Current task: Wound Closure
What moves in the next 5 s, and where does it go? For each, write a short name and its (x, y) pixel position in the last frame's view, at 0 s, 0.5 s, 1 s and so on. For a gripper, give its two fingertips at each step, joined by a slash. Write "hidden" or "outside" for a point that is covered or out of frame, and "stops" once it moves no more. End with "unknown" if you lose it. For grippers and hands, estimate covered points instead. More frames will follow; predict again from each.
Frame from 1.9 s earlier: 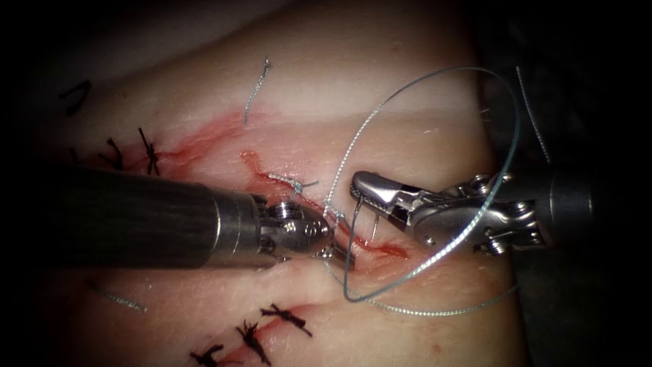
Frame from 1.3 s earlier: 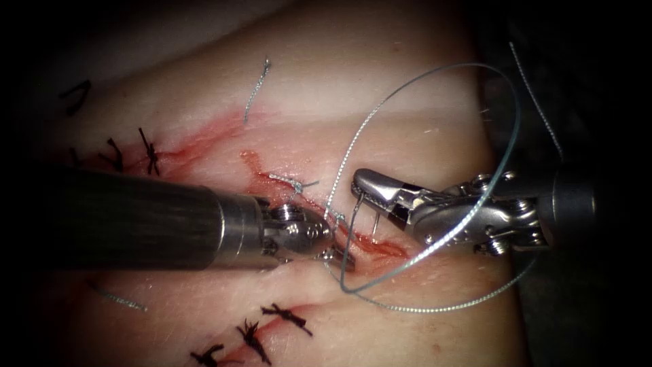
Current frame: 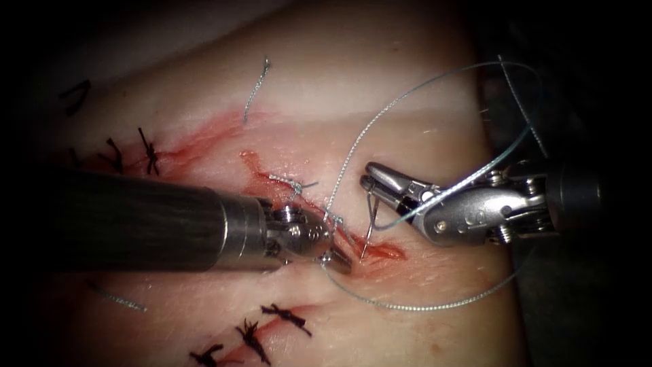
curved suture needle: (371, 222) (372, 220) (376, 212) (371, 221) (375, 211) (371, 218) (372, 220) (368, 225) (363, 232) (363, 198) (330, 127)
long blue-grey suture thread: (435, 177) (437, 176) (437, 174) (437, 167) (433, 173) (431, 178) (431, 179) (426, 184) (420, 191) (417, 202) (410, 211)
left gripper: (346, 257)/(348, 271) (346, 257)/(348, 271) (345, 256)/(347, 270) (344, 254)/(345, 268) (345, 227)/(331, 263) (373, 222)/(346, 264) (370, 224)/(329, 279) (378, 244)/(358, 276) (376, 262)/(370, 275) (382, 188)/(381, 198) (338, 76)/(340, 87)
right gripper: (368, 166)/(363, 181) (374, 163)/(368, 178) (374, 151)/(368, 165) (374, 161)/(368, 175) (386, 152)/(380, 163) (380, 170)/(374, 178) (379, 173)/(374, 181) (383, 168)/(371, 190) (389, 160)/(367, 205) (365, 164)/(349, 198) (313, 209)/(313, 219)

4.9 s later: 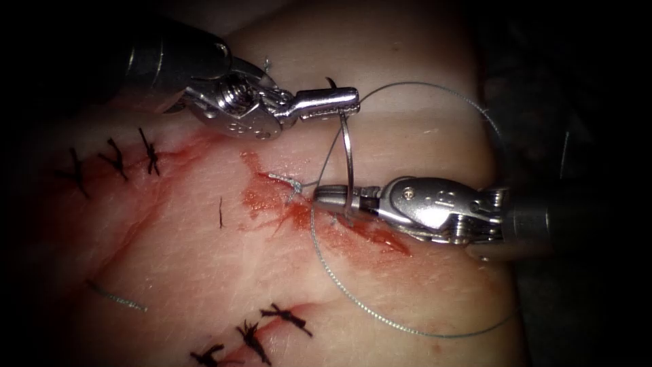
curved suture needle: (346, 145) (263, 56) hidden hidden (216, 31) (216, 31) (216, 32) (216, 33) (219, 40) (225, 50) (227, 52)
long blue-grey suture thread: (415, 211) (389, 209) (342, 181) (343, 190) (344, 198) (344, 202) (344, 202) (345, 206) (346, 217) (337, 224) (315, 224)
short dark thread fragment: (221, 212) (221, 212) (221, 212) (221, 212) (221, 212) (221, 212) (221, 212) (229, 219) (242, 252) (234, 276) (209, 250)
left gripper: (357, 94)/(359, 106) (266, 5)/(267, 13) outside outside (217, 0)/(219, 0) (217, 0)/(219, 0) (217, 0)/(219, 1) (217, 0)/(219, 2) (225, 3)/(227, 8) (236, 9)/(239, 17) (239, 13)/(242, 20)
right gripper: (316, 192)/(315, 202) (304, 278)/(305, 290) (402, 366)/(405, 366) (386, 302)/(389, 327) (369, 239)/(372, 286) (341, 232)/(346, 280) (328, 256)/(331, 280) (326, 302)/(327, 310) (329, 351)/(330, 359) outside (362, 240)/(366, 300)

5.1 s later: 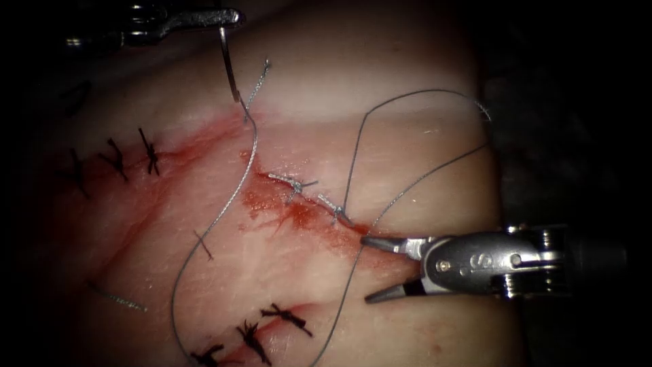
long blue-grey suture thread: (311, 224) (311, 224) (301, 224) (293, 225) (285, 226) (280, 226) (280, 226) (275, 228) (268, 232) stops
right gripper: (362, 240)/(366, 300) (341, 227)/(363, 274) (349, 256)/(352, 265) (329, 278)/(334, 296) (309, 300)/(315, 327) (312, 290)/(325, 329) (340, 244)/(365, 291) (339, 261)/(352, 283) (306, 323)/(310, 332) (291, 332)/(301, 360) (305, 292)/(325, 353)

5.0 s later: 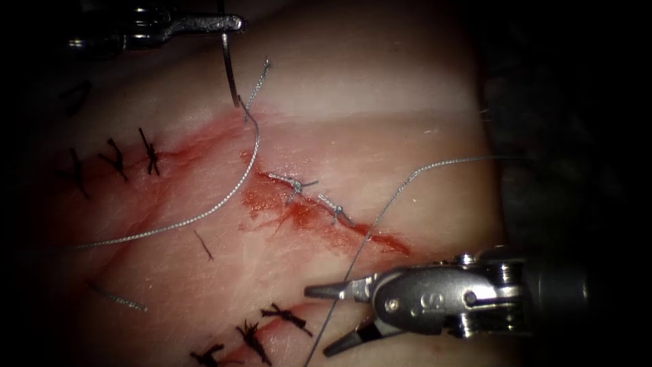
curved suture needle: (228, 57) (228, 57) (228, 57) (228, 57) (229, 58) (246, 71) (318, 131) (358, 173) (360, 173) (359, 177) (369, 178)
long blue-grey suture thread: (265, 234) (265, 234) (260, 234) (249, 234) (239, 234) (244, 228) (263, 200) (255, 183) stops
left gripper: (241, 19)/(243, 26) (241, 19)/(243, 26) (241, 20)/(243, 27) (241, 20)/(243, 27) (242, 21)/(244, 29) (259, 49)/(260, 58) (331, 159)/(325, 178) (355, 231)/(347, 249) (357, 236)/(349, 253) (362, 231)/(352, 255) (362, 226)/(351, 253)
right gripper: (305, 292)/(325, 353) (326, 265)/(342, 301) (333, 264)/(345, 282) (318, 300)/(326, 312) (305, 324)/(314, 339) (319, 293)/(338, 339) (394, 222)/(389, 276) (385, 182)/(374, 204) (356, 168)/(351, 185) (350, 147)/(347, 160) (364, 133)/(359, 143)

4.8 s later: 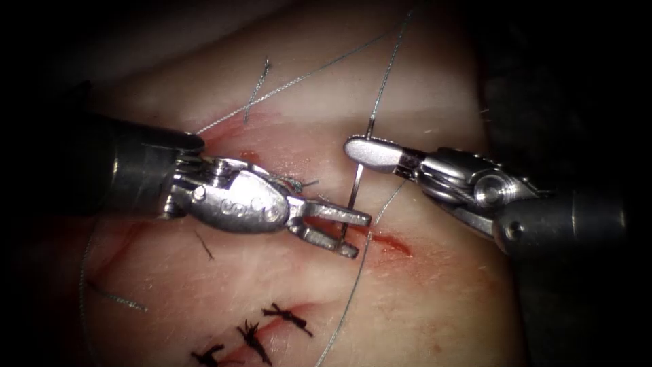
curved suture needle: (357, 181) (387, 173) (409, 167) (398, 173) (388, 178) (383, 182) (381, 187) (373, 186) (369, 187) (369, 191) (372, 196)
long blue-grey suture thread: (255, 183) (264, 182) (271, 182) (271, 183) (269, 185) (262, 190) (255, 194) (250, 196) stops
left gripper: (370, 220)/(357, 253) (350, 234)/(342, 253) (339, 245)/(334, 252) (361, 240)/(357, 245) (370, 236)/(366, 240) (363, 239)/(358, 242) (358, 244)/(354, 247) (350, 239)/(345, 242) (348, 239)/(343, 242) (357, 238)/(351, 241) (360, 239)/(355, 242)
right gripper: (348, 141)/(344, 149) (386, 121)/(381, 134) (414, 105)/(408, 122) (402, 107)/(397, 124) (390, 110)/(385, 127) (378, 118)/(375, 134) (369, 127)/(366, 142) (358, 131)/(356, 145) (352, 135)/(350, 148) (353, 140)/(351, 153) (358, 141)/(357, 154)

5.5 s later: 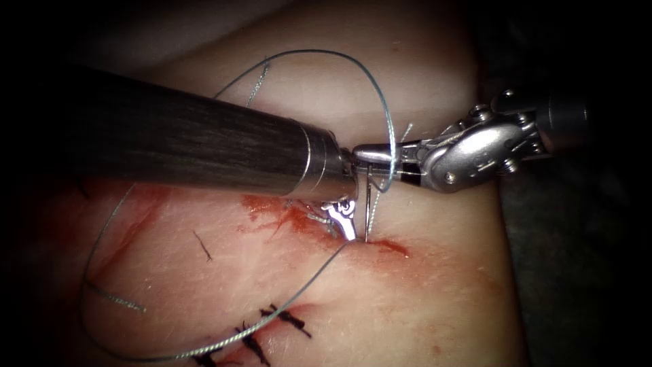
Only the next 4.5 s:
curved suture needle: (369, 202) (366, 201) (363, 200) (363, 200) (365, 201) (368, 202) (370, 202) (373, 202) (371, 196) (377, 190)
long blue-grey suture thread: (249, 197) (247, 194) (245, 190) (244, 188) (247, 188) (249, 187) (251, 187) (252, 187) (254, 182) (260, 179)
right gripper: (354, 150)/(354, 162) (352, 146)/(351, 160) (349, 143)/(348, 157) (348, 142)/(347, 157) (348, 145)/(347, 160) (349, 148)/(348, 162) (352, 148)/(351, 162) (358, 146)/(357, 161) (359, 138)/(358, 154) (366, 132)/(364, 147)

